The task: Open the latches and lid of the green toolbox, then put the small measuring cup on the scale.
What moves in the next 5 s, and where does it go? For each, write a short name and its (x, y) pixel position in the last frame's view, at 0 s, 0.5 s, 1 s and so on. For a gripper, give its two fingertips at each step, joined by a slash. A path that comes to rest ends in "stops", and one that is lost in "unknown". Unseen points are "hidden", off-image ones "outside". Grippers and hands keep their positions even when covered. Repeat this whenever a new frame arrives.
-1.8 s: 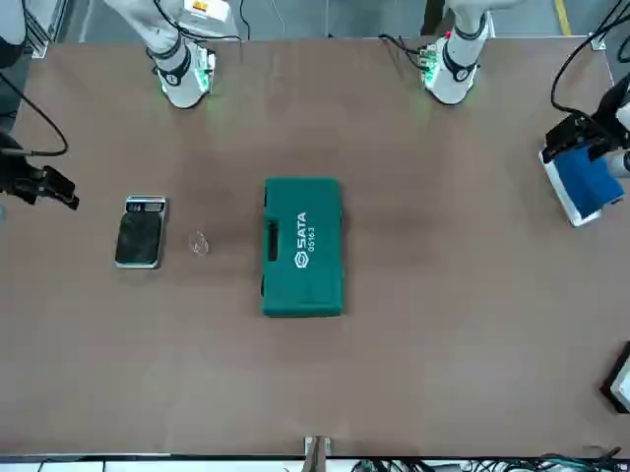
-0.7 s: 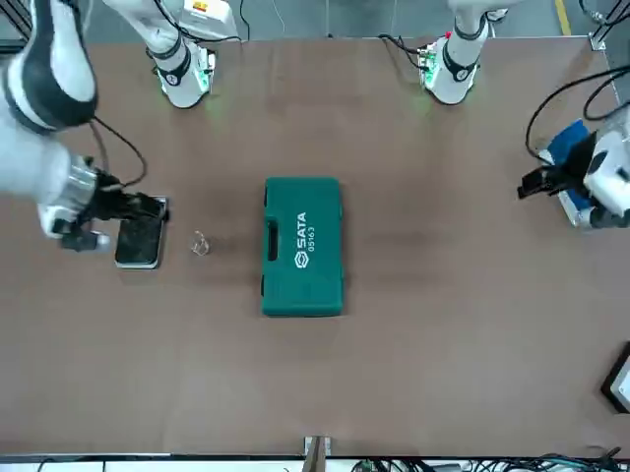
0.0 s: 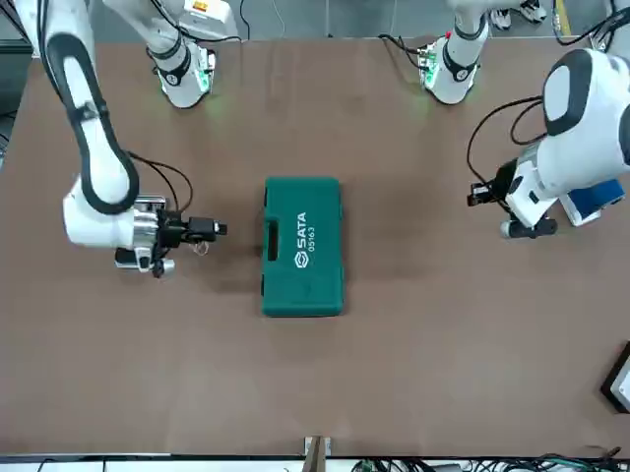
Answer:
left gripper: (226, 232)/(226, 227) (243, 249)/(243, 244) (253, 248)/(253, 243) (262, 248)/(262, 243) (269, 248)/(269, 243) (268, 250)/(268, 245) (269, 251)/(269, 246) (272, 248)/(272, 243) (277, 240)/(277, 235) (291, 229)/(291, 223) (304, 218)/(305, 212)
right gripper: (469, 205)/(468, 198) (433, 219)/(431, 212) (424, 221)/(422, 214) (414, 223)/(413, 216) (408, 227)/(407, 221) (406, 230)/(405, 223) (406, 230)/(405, 223) (406, 232)/(405, 226) (407, 233)/(405, 226) (405, 233)/(404, 226) (397, 234)/(397, 227)

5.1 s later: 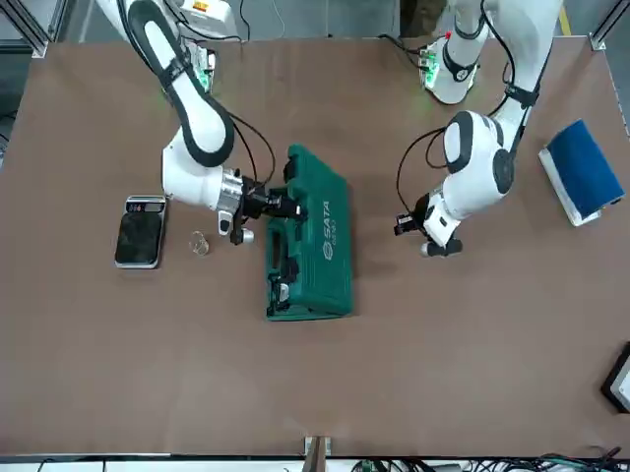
green toolbox: (310, 241) (312, 241) (314, 242) (327, 241) (337, 241) (340, 241) (342, 243) stops
left gripper: (306, 216)/(307, 210) (319, 208)/(320, 202) (331, 200)/(333, 194) (346, 195)/(347, 189) (346, 200)/(348, 194) (299, 205)/(301, 198) (212, 191)/(213, 182) (125, 177)/(126, 166) (91, 182)/(93, 172) (94, 196)/(97, 186) (108, 203)/(111, 194)
right gripper: (396, 234)/(395, 227) (394, 231)/(393, 224) (393, 228)/(392, 221) (391, 220)/(390, 214) (392, 215)/(391, 208) (398, 217)/(397, 210) (404, 222)/(403, 215) (409, 227)/(408, 220) (413, 228)/(412, 221) (417, 230)/(416, 223) (418, 230)/(417, 224)

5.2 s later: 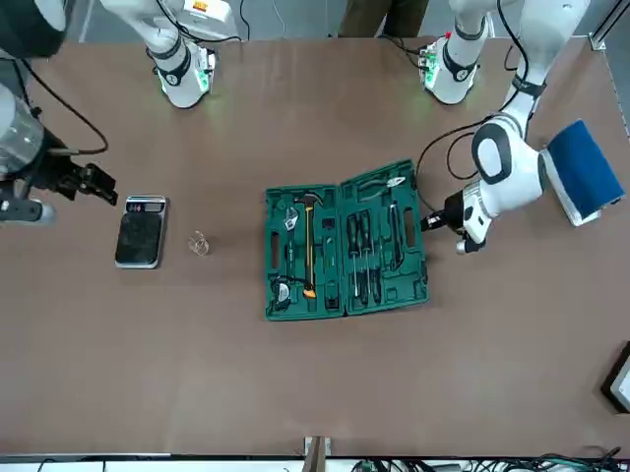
left gripper: (114, 205)/(117, 195) (163, 216)/(165, 200) (192, 227)/(195, 211) (202, 234)/(206, 217) (210, 243)/(215, 228) (212, 248)/(218, 234) (211, 249)/(217, 235) (210, 251)/(216, 236) (207, 250)/(212, 236) stops
right gripper: (417, 230)/(416, 223) (418, 233)/(416, 227) (417, 238)/(415, 231) (417, 242)/(415, 236) (420, 244)/(418, 238) (438, 240)/(436, 234) (474, 223)/(472, 216) (519, 199)/(517, 190) (550, 189)/(548, 179) (551, 180)/(548, 171) (545, 171)/(542, 161)

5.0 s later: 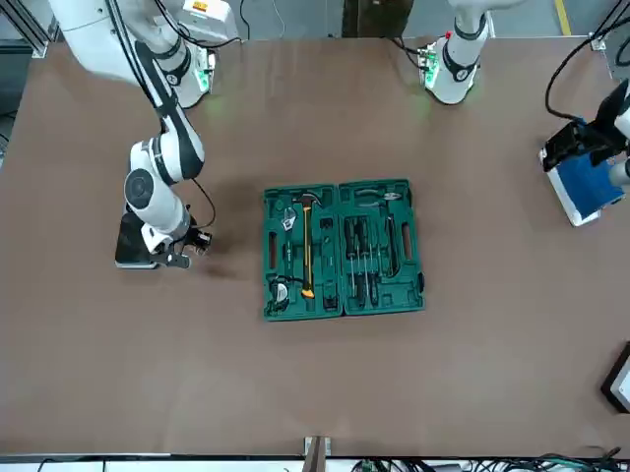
small clear measuring cup: (199, 244) (196, 243) (194, 243) (163, 239) (141, 237) stops
left gripper: (204, 248)/(210, 237) (202, 247)/(208, 237) (200, 247)/(206, 236) (170, 242)/(175, 231) (146, 239)/(151, 227) (139, 238)/(143, 226) (139, 240)/(143, 228) (138, 241)/(144, 225) (135, 237)/(141, 218) (119, 234)/(123, 216) (104, 230)/(105, 213)
right gripper: (545, 171)/(542, 161) (543, 171)/(540, 161) (540, 171)/(537, 161) (535, 174)/(533, 164) (531, 178)/(529, 168) (528, 182)/(526, 171) (527, 185)/(525, 174) stops

